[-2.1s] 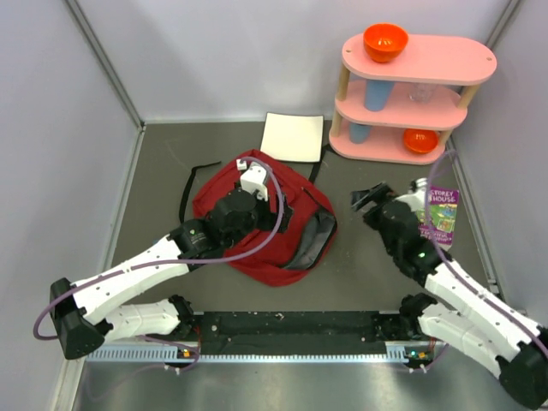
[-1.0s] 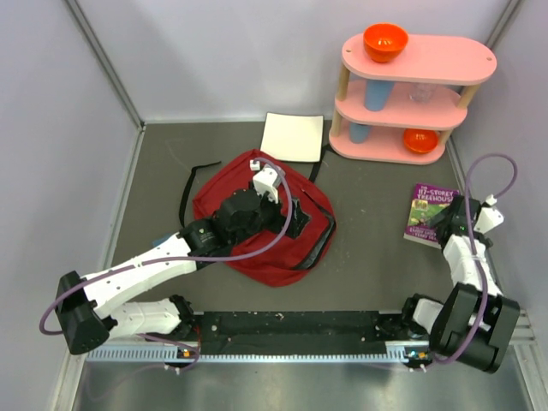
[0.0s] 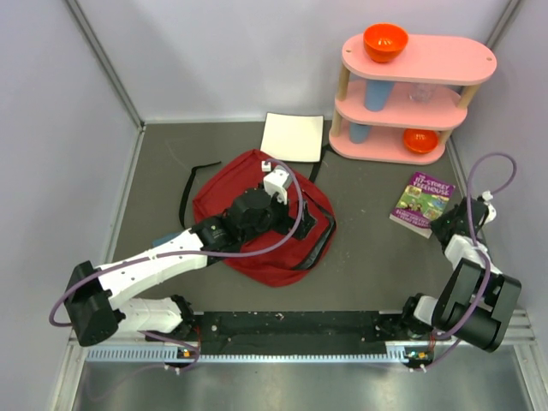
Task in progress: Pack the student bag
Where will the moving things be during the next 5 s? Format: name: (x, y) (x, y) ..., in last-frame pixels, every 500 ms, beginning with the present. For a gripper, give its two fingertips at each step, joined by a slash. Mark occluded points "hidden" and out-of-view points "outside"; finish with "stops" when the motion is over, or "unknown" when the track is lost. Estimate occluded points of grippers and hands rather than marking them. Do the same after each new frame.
purple paperback book: (422, 204) (408, 209) (393, 216) (378, 222) (378, 223) (378, 221) (378, 221) (379, 222) (378, 216) (365, 209) (347, 215)
left gripper: (316, 220)/(301, 239) (331, 218)/(321, 236) (348, 216)/(344, 233) (366, 214)/(368, 230) (369, 219)/(371, 231) (368, 221)/(371, 231) (368, 221)/(371, 231) (370, 222)/(372, 230) (360, 210)/(352, 219) (340, 211)/(328, 222) (340, 210)/(332, 217)
right gripper: (431, 224)/(439, 235) (420, 225)/(430, 236) (410, 226)/(421, 238) (399, 227)/(412, 241) (392, 222)/(403, 234) (395, 220)/(405, 230) (394, 218)/(403, 228) (392, 222)/(400, 229) (391, 219)/(398, 225) (379, 214)/(386, 221) (362, 220)/(369, 226)

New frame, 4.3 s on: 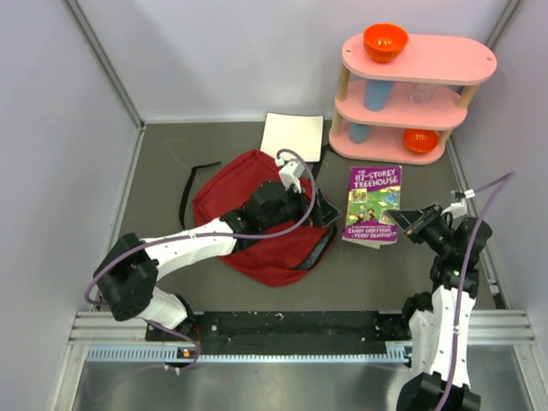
purple paperback book: (372, 206) (354, 212) (340, 221) (321, 226) (303, 225) (289, 221) (281, 218) (280, 219) (276, 220) (271, 217) (280, 210)
left gripper: (340, 212)/(327, 224) (340, 210)/(331, 219) (336, 213)/(329, 220) (320, 214)/(313, 222) (301, 213)/(294, 221) (286, 211)/(280, 219) (277, 210)/(271, 218) (276, 210)/(270, 218) (272, 212)/(266, 219) (267, 210)/(260, 221) (270, 207)/(262, 224)
right gripper: (386, 212)/(392, 219) (369, 218)/(375, 224) (354, 224)/(361, 230) (349, 223)/(359, 232) (340, 223)/(351, 233) (322, 227)/(332, 236) (310, 233)/(319, 242) (304, 243)/(313, 251) (290, 244)/(300, 252) (286, 232)/(295, 240) (291, 226)/(299, 233)

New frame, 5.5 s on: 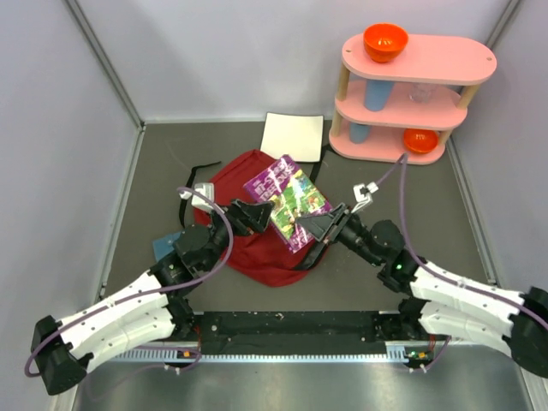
purple paperback book: (289, 204) (338, 200) (384, 203) (379, 206) (378, 208) (383, 207) (370, 204) (332, 234) (303, 229) (285, 217) hidden
left gripper: (273, 204)/(264, 228) (295, 224)/(285, 245) (321, 246)/(308, 264) (336, 245)/(318, 268) (330, 248)/(317, 262) (320, 248)/(313, 255) (276, 219)/(273, 226) (276, 201)/(273, 208) stops
right gripper: (295, 219)/(303, 227) (339, 217)/(345, 225) (380, 221)/(384, 230) (377, 224)/(381, 232) (377, 226)/(381, 234) (381, 225)/(385, 234) (371, 221)/(376, 230) (337, 246)/(344, 253) (308, 237)/(316, 242) (288, 223)/(296, 228) (279, 214)/(285, 220)

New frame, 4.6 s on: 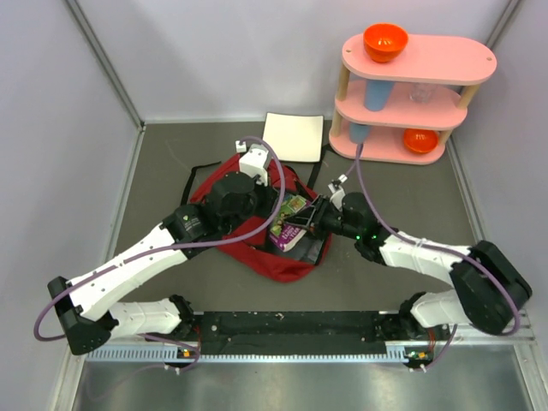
purple paperback book: (282, 214) hidden hidden (261, 201) (262, 205) (255, 195) hidden hidden hidden hidden hidden
left gripper: (277, 201)/(273, 209) (273, 199)/(270, 206) (269, 196)/(266, 204) (266, 194)/(264, 202) (266, 195)/(264, 203) (267, 197)/(265, 205) (267, 197)/(265, 205) (285, 202)/(276, 217) (291, 215)/(277, 232) (265, 237)/(253, 250) (250, 255)/(237, 266)
right gripper: (284, 220)/(292, 225) (277, 213)/(283, 218) (270, 205)/(275, 211) (274, 213)/(280, 201) (281, 225)/(288, 206) (271, 215)/(281, 199) (272, 210)/(278, 199) (302, 213)/(311, 218) (324, 220)/(336, 236) (300, 239)/(314, 252) (290, 248)/(305, 262)

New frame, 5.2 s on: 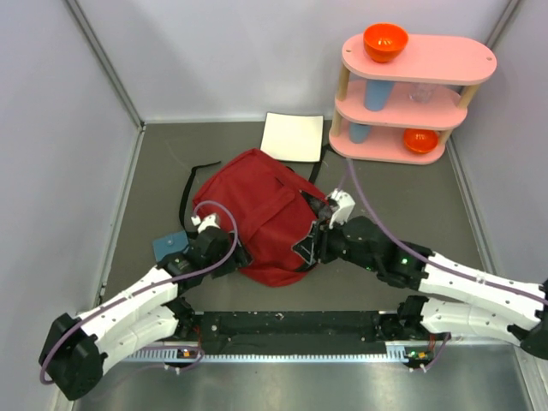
left gripper: (250, 259)/(235, 270) (248, 260)/(239, 268) (247, 266)/(243, 271) (248, 266)/(244, 271) (249, 266)/(244, 271) (249, 265)/(245, 270) (251, 262)/(247, 268) (252, 261)/(248, 267) (254, 261)/(250, 266) stops
right gripper: (292, 247)/(307, 263) (276, 259)/(291, 268) (269, 266)/(280, 271) (272, 269)/(283, 273) (275, 271)/(285, 274) (277, 274)/(288, 277) (277, 283)/(288, 292) (277, 288)/(289, 299) (277, 281)/(289, 293) (279, 270)/(289, 283) (276, 275)/(287, 284)

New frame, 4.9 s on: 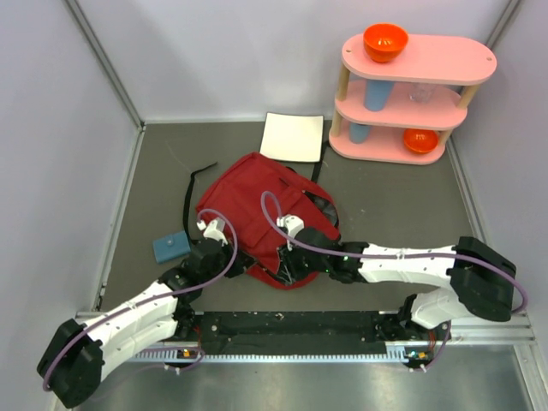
right gripper: (277, 274)/(287, 283) (275, 282)/(285, 293) (270, 283)/(280, 294) (266, 277)/(274, 289) (264, 274)/(272, 286) (267, 271)/(276, 281) (269, 265)/(277, 275) (269, 266)/(278, 277) (277, 274)/(286, 286) (272, 277)/(281, 290) (269, 275)/(277, 287)

